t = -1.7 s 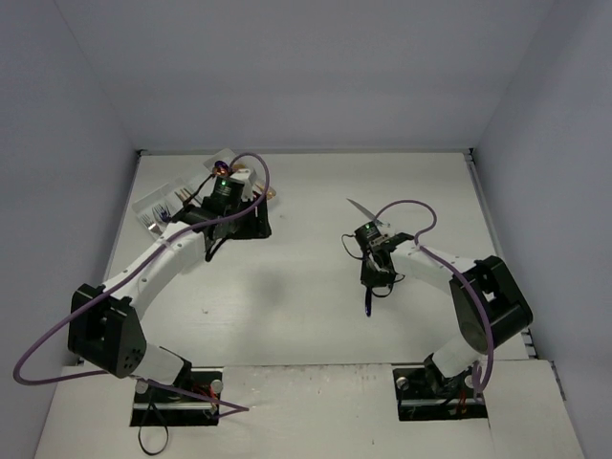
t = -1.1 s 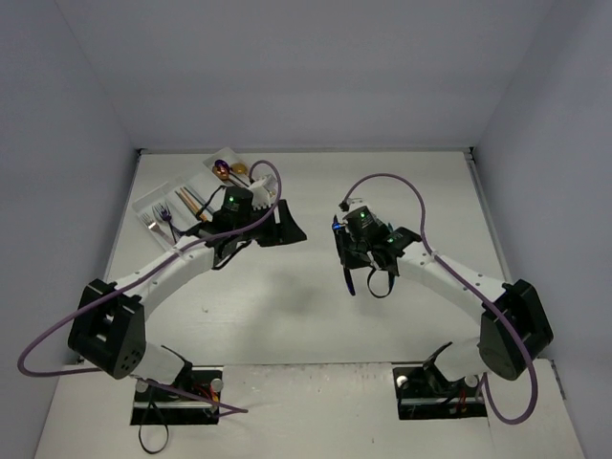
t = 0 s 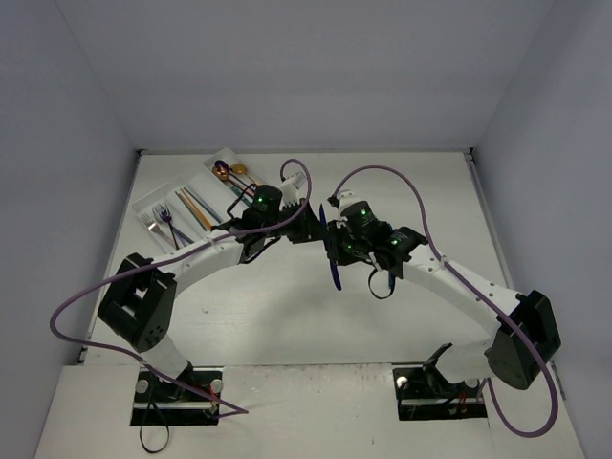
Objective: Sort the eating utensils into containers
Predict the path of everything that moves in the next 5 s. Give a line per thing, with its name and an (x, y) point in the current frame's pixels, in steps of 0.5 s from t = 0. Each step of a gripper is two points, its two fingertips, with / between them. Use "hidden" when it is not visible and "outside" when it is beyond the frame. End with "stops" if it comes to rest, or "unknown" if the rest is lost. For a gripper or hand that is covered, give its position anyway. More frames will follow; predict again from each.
dark purple knife: (330, 247) (275, 215) (225, 187) (226, 180) (232, 175) stops
robot's left gripper: (329, 233)/(331, 233) (279, 202)/(281, 201) (214, 178)/(215, 176) (198, 185)/(201, 181) (195, 195)/(199, 192) (243, 178)/(250, 174) (232, 178)/(240, 171) (230, 187)/(237, 180) (229, 186)/(237, 179) (228, 179)/(236, 171) (224, 177)/(231, 169)
robot's right gripper: (329, 255)/(333, 253) (339, 238)/(368, 234) (367, 242)/(399, 241) (371, 245)/(403, 244) (372, 250)/(404, 250) (371, 251)/(403, 251) (367, 253)/(399, 251) (364, 255)/(395, 253) (364, 256)/(394, 253) stops

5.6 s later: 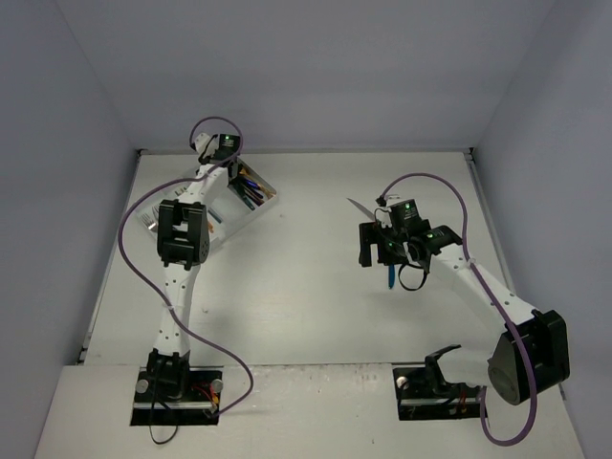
dark purple knife: (235, 176) (236, 178) (234, 161) (214, 193) (219, 197) stops
blue knife: (391, 256) (391, 256) (391, 256) (391, 256) (391, 256) (391, 256) (391, 256) (386, 256) (368, 260) (345, 272) (335, 262)
silver knife with teal handle: (375, 220) (375, 220) (375, 220) (375, 220) (375, 220) (375, 220) (375, 220) (371, 219) (359, 223) (347, 235) (349, 233)
robot's left gripper: (224, 178)/(229, 173) (226, 177)/(230, 172) (219, 156)/(222, 151) (200, 192)/(204, 187) (203, 199)/(212, 189) (223, 187)/(238, 179) (240, 230)/(256, 226) (240, 230)/(255, 227) (245, 236)/(260, 232) (264, 239)/(278, 235) (303, 237)/(315, 232)
robot's right gripper: (361, 260)/(391, 257) (361, 260)/(391, 257) (361, 260)/(391, 257) (362, 257)/(392, 254) (367, 253)/(398, 252) (388, 267)/(417, 273) (382, 271)/(404, 276) (385, 259)/(394, 261) (362, 267)/(365, 267) (342, 270)/(346, 270) (335, 267)/(339, 266)

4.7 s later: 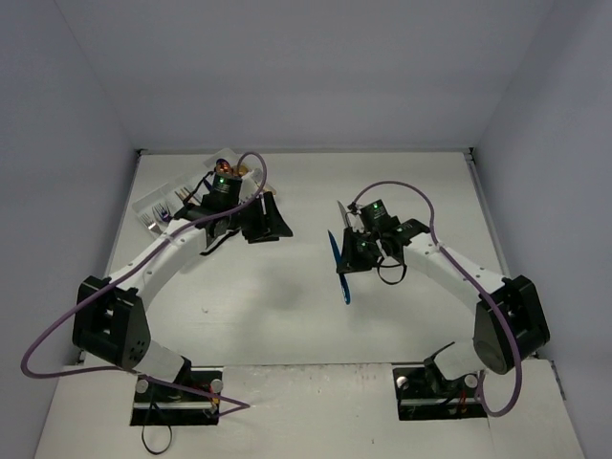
blue knife: (338, 267) (334, 260) (334, 256) (325, 246) (228, 200) (215, 204) (212, 205) (212, 205) hidden (212, 205) (212, 205)
silver knife with teal handle: (349, 233) (349, 233) (349, 233) (349, 233) (349, 233) (349, 233) (349, 233) (348, 232) (345, 229) (310, 217) (305, 215)
robot's left gripper: (278, 237)/(291, 233) (317, 239)/(328, 235) (329, 237)/(335, 235) (327, 229)/(329, 228) (214, 183)/(216, 182) (202, 191)/(209, 183) (186, 185)/(203, 175) (237, 225)/(259, 223) (246, 239)/(268, 237) (274, 225)/(293, 220) (298, 222)/(315, 216)
robot's right gripper: (339, 271)/(342, 271) (333, 259)/(336, 259) (333, 258)/(336, 257) (322, 255)/(347, 250) (332, 245)/(361, 242) (341, 245)/(371, 244) (344, 245)/(373, 244) (351, 251)/(364, 250) (345, 246)/(349, 246) (315, 236)/(319, 235) (311, 237)/(315, 236)

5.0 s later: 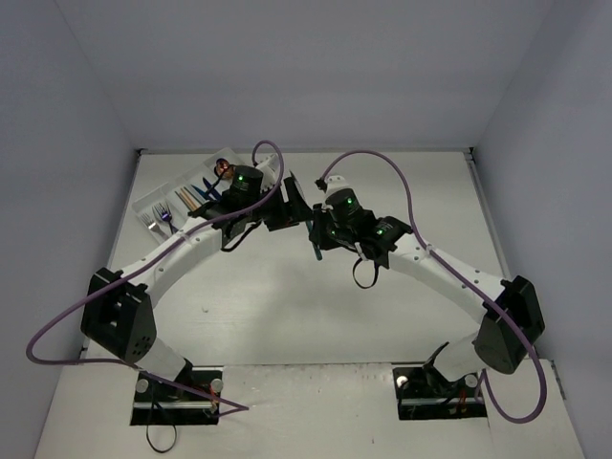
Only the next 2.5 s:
silver knife with teal handle: (305, 215) (305, 209) (281, 195) (225, 187) (214, 186) (214, 186)
robot's left gripper: (298, 222)/(315, 216) (311, 219)/(314, 218) (273, 202)/(276, 200) (214, 196)/(221, 190) (197, 182)/(212, 173) (98, 224)/(139, 210)
robot's right gripper: (311, 237)/(315, 236) (309, 232)/(312, 231) (306, 235)/(337, 230) (347, 234)/(381, 234) (361, 234)/(399, 234) (425, 211)/(471, 218)

